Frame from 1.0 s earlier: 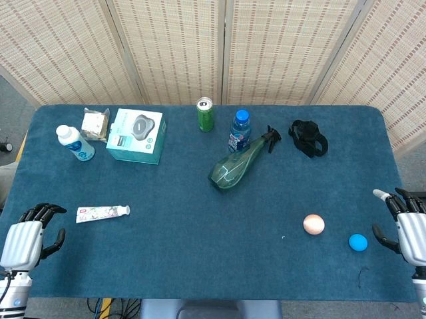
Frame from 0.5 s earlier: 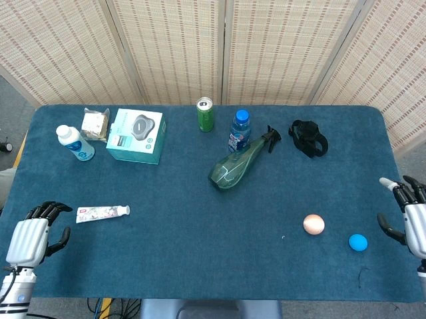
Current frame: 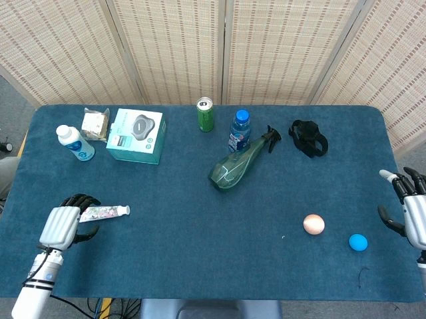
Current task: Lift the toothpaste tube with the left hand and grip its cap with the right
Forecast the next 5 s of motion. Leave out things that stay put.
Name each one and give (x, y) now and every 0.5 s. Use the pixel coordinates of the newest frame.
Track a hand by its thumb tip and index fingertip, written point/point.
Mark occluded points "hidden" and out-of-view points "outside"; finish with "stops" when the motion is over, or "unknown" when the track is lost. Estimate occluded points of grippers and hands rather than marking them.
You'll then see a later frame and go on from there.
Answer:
white floral toothpaste tube: (102, 213) (102, 213) (102, 213) (102, 213) (101, 213) (100, 214) (102, 212) (116, 204) (144, 203) (161, 205) (167, 205)
left robot hand: (98, 226)/(100, 203) (115, 229)/(118, 203) (114, 227)/(115, 204) (112, 225)/(113, 204) (111, 222)/(111, 204) (108, 220)/(108, 206) (109, 217)/(110, 204) (121, 209)/(122, 197) (147, 208)/(149, 195) (162, 209)/(164, 196) (169, 208)/(171, 196)
right robot hand: (379, 206)/(381, 172) (381, 209)/(383, 175) (383, 210)/(384, 176) (385, 211)/(387, 178) (385, 212)/(388, 178) (384, 212)/(386, 178) (379, 210)/(380, 176) (351, 206)/(345, 173) (286, 204)/(271, 178) (234, 212)/(214, 193) (211, 210)/(191, 195)

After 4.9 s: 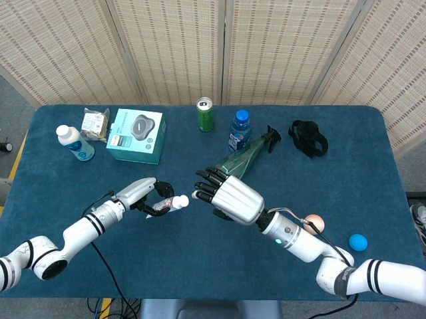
white floral toothpaste tube: (166, 205) (167, 204) (169, 205) (172, 206) (175, 206) (177, 205) (173, 203) (164, 195) (158, 191) (150, 194) (144, 199)
left robot hand: (168, 209)/(170, 196) (170, 207)/(172, 194) (172, 208)/(172, 194) (174, 209)/(172, 196) (175, 209)/(172, 196) (177, 207)/(173, 195) (174, 203)/(171, 192) (167, 197)/(167, 185) (162, 193)/(163, 182) (153, 198)/(155, 187) (144, 199)/(151, 185)
right robot hand: (214, 211)/(193, 195) (202, 209)/(182, 195) (195, 208)/(176, 194) (192, 206)/(174, 193) (190, 205)/(173, 192) (188, 202)/(173, 189) (190, 201)/(176, 188) (195, 201)/(182, 190) (199, 200)/(188, 190) (224, 189)/(214, 177) (248, 183)/(240, 170)

